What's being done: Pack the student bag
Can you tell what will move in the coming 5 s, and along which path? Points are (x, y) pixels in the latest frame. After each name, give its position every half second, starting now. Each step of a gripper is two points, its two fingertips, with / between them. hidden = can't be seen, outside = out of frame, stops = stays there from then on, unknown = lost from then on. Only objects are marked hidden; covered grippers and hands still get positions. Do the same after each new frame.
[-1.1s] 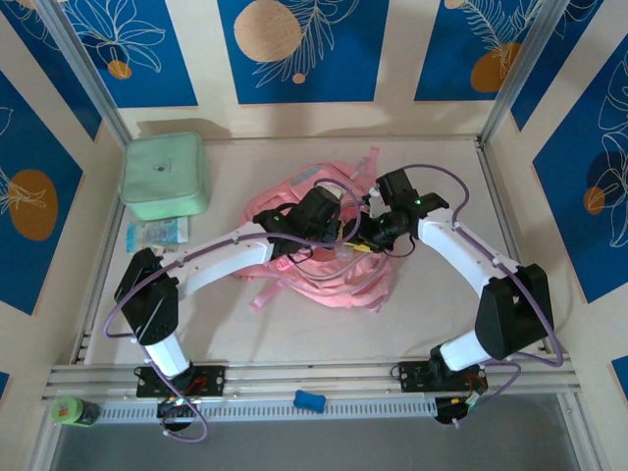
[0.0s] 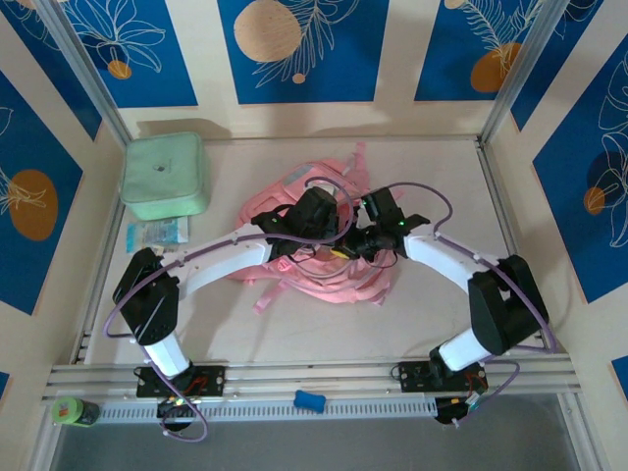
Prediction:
pink backpack: (315, 232) (315, 232) (318, 233) (323, 228) (328, 218) (329, 213) (330, 213) (330, 215) (327, 220) (324, 225) (322, 228)
robot's left gripper: (330, 225)/(331, 225) (331, 224)/(333, 225) (299, 226)/(316, 224) (292, 232)/(303, 227) (316, 243)/(326, 239) (309, 237)/(320, 232) (291, 233)/(304, 226) (290, 234)/(303, 228) (292, 237)/(303, 231) (287, 232)/(301, 225) (276, 231)/(289, 222)
robot's right gripper: (333, 249)/(334, 250) (328, 244)/(328, 244) (349, 260)/(356, 262) (313, 271)/(328, 272) (341, 241)/(355, 242) (328, 260)/(346, 262) (320, 246)/(335, 249) (332, 250)/(336, 251) (344, 251)/(344, 251) (350, 254)/(350, 254) (325, 268)/(325, 268)

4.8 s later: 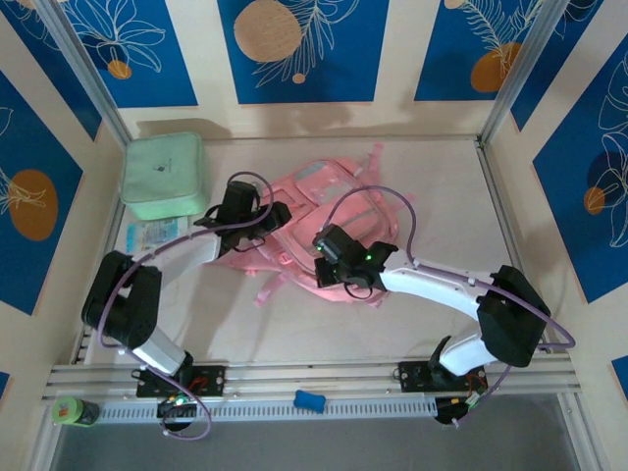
robot's left gripper: (275, 223)/(289, 215) (298, 248)/(308, 241) (303, 254)/(312, 245) (308, 253)/(314, 247) (296, 240)/(296, 240) (282, 223)/(282, 223) (278, 238)/(290, 227) (286, 238)/(287, 238) (269, 234)/(269, 234) (261, 235)/(269, 231) (179, 235)/(216, 225)
robot's right gripper: (326, 267)/(327, 267) (325, 268)/(326, 267) (327, 267)/(327, 267) (327, 268)/(327, 268) (346, 255)/(346, 255) (341, 257)/(341, 257) (330, 263)/(330, 263) (332, 263)/(332, 263) (347, 256)/(348, 256) (350, 248)/(360, 247) (411, 225)/(446, 235)

